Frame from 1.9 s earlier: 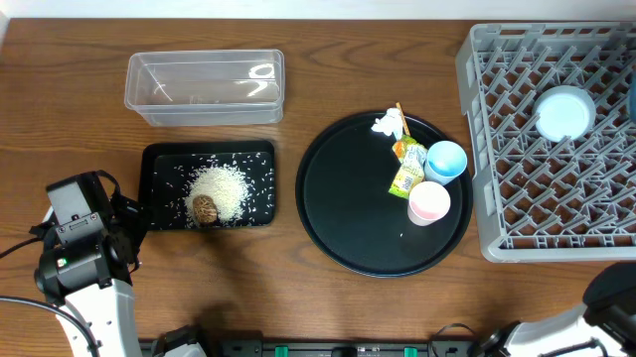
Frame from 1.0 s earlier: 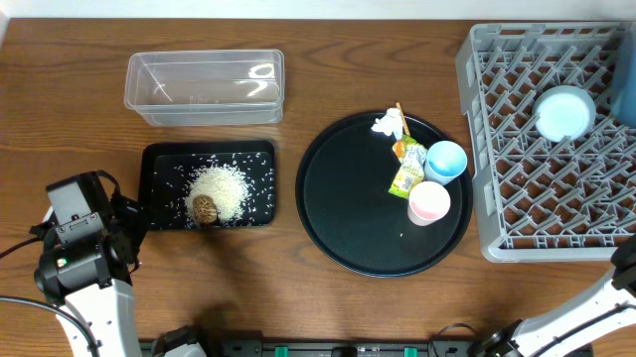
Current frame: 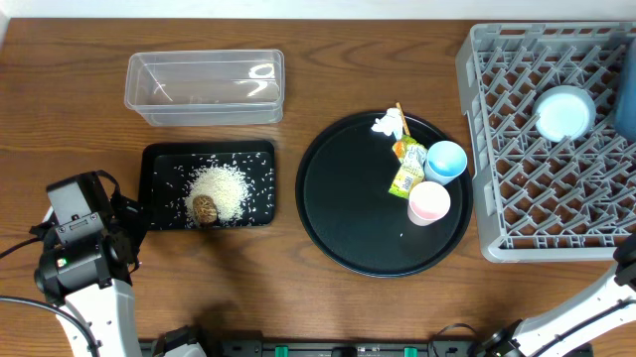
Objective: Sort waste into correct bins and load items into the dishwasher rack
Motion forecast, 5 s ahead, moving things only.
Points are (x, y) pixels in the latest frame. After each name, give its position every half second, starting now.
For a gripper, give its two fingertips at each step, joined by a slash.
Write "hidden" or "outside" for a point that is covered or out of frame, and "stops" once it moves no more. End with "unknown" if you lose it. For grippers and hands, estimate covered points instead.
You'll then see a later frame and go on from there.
large dark blue bowl: (629, 90) (630, 80) (616, 66) (610, 69) (613, 77) (613, 79) (614, 82) (613, 94) (612, 106) (612, 113) (613, 115)
right gripper: outside outside (617, 36)/(622, 41) (617, 42)/(622, 48) (615, 49)/(620, 55) (610, 52)/(616, 58) (605, 57)/(612, 64) (597, 70)/(605, 74) (589, 82)/(598, 85) (587, 90)/(597, 92) (586, 93)/(597, 95)

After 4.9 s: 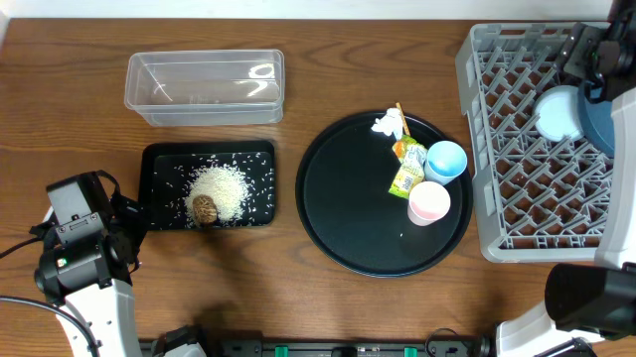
large dark blue bowl: (613, 115) (613, 115) (613, 115) (613, 115) (613, 115) (604, 118) (603, 92) (583, 105) (558, 125) (529, 127) (547, 130)
right gripper: (587, 93)/(598, 95) (582, 93)/(592, 95) (586, 95)/(597, 97) (589, 97)/(600, 100) (588, 101)/(599, 105) (587, 92)/(598, 97) (599, 63)/(606, 66) (598, 71)/(604, 71) (566, 94)/(574, 91) (533, 98)/(540, 95) (556, 102)/(563, 99)

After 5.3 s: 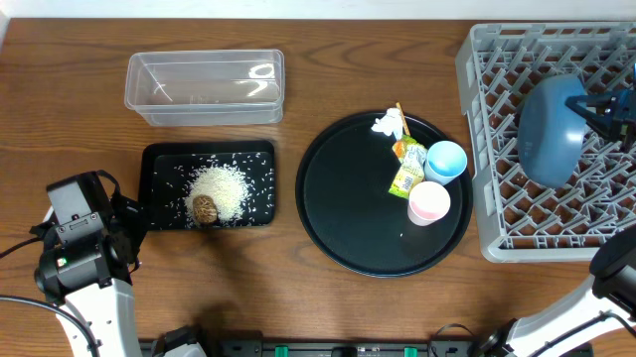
large dark blue bowl: (553, 131) (570, 137) (582, 147) (592, 157) stops
left gripper: (135, 220)/(145, 228) (135, 220)/(145, 228) (135, 220)/(145, 228) (135, 220)/(145, 228) (135, 220)/(145, 228) (135, 220)/(145, 228) (135, 220)/(145, 228) (137, 219)/(147, 228) (161, 212)/(171, 225) (204, 207)/(215, 223) (250, 202)/(260, 221)
right gripper: (566, 102)/(573, 99) (612, 120)/(618, 117) (598, 112)/(605, 106) (576, 105)/(583, 94) (463, 106)/(464, 84) (433, 119)/(435, 89) stops

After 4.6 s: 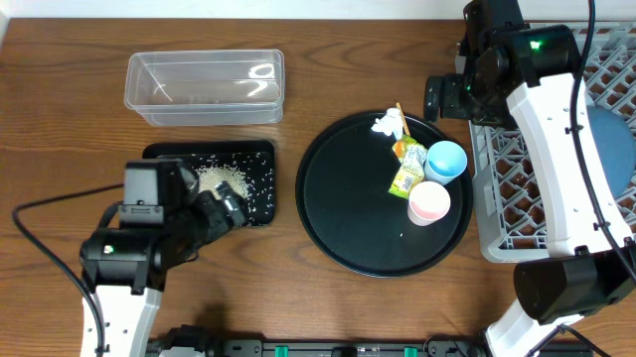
left gripper: (213, 206)/(225, 222) (259, 201)/(268, 220) (306, 196)/(312, 218) (322, 184)/(326, 208) (322, 181)/(326, 206) (334, 192)/(336, 216) (346, 202)/(346, 226) (358, 212)/(356, 236) (384, 201)/(383, 225) (394, 194)/(395, 217) (404, 194)/(403, 212)

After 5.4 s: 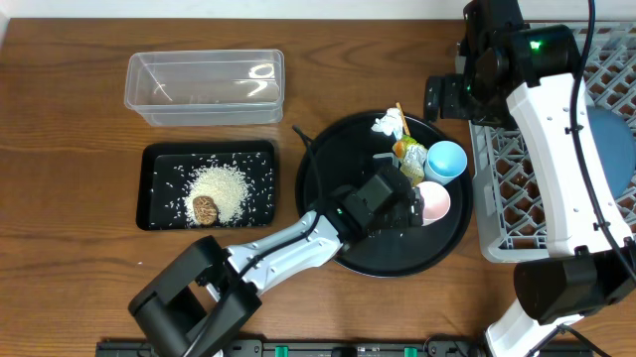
pink cup: (428, 203) (427, 203) (422, 204) (419, 202) (399, 189) (356, 179) (337, 174) (344, 177) (349, 173) (334, 154) (321, 153)
left gripper: (414, 199)/(407, 212) (416, 201)/(405, 210) (413, 200)/(403, 208) (412, 198)/(400, 205) (384, 185)/(376, 193) (339, 181)/(332, 188) (318, 177)/(309, 184) (325, 178)/(316, 185) (329, 174)/(320, 181) (315, 158)/(306, 167) (304, 159)/(296, 167)
right gripper: (431, 118)/(433, 87) (431, 118)/(433, 87) (431, 118)/(433, 87) (431, 118)/(433, 87) (431, 118)/(433, 87) (431, 118)/(433, 87) (431, 118)/(433, 87) (431, 118)/(433, 87) (431, 118)/(433, 87) (426, 113)/(430, 82) (416, 110)/(423, 79)

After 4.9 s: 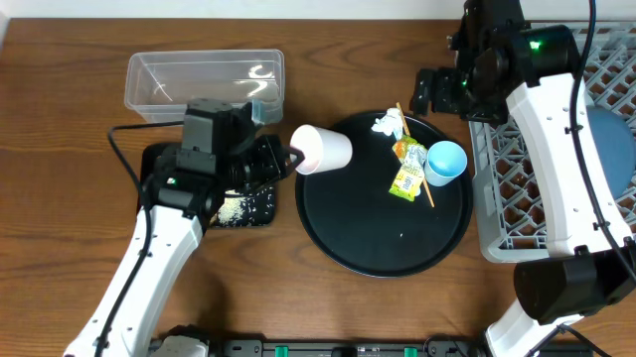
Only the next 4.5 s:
pink cup: (321, 150) (323, 167) (352, 205) (360, 216) (369, 227) stops
left gripper: (303, 156)/(295, 164) (305, 173)/(297, 178) (341, 205)/(332, 212) (352, 214)/(341, 220) (362, 223)/(351, 229) (367, 225)/(354, 231) (371, 193)/(361, 203) (376, 144)/(374, 159) (382, 129)/(381, 147) (387, 137)/(386, 158)
right gripper: (417, 111)/(423, 79) (412, 107)/(419, 75) (410, 99)/(418, 67) (421, 97)/(427, 65) (432, 94)/(437, 63) stops

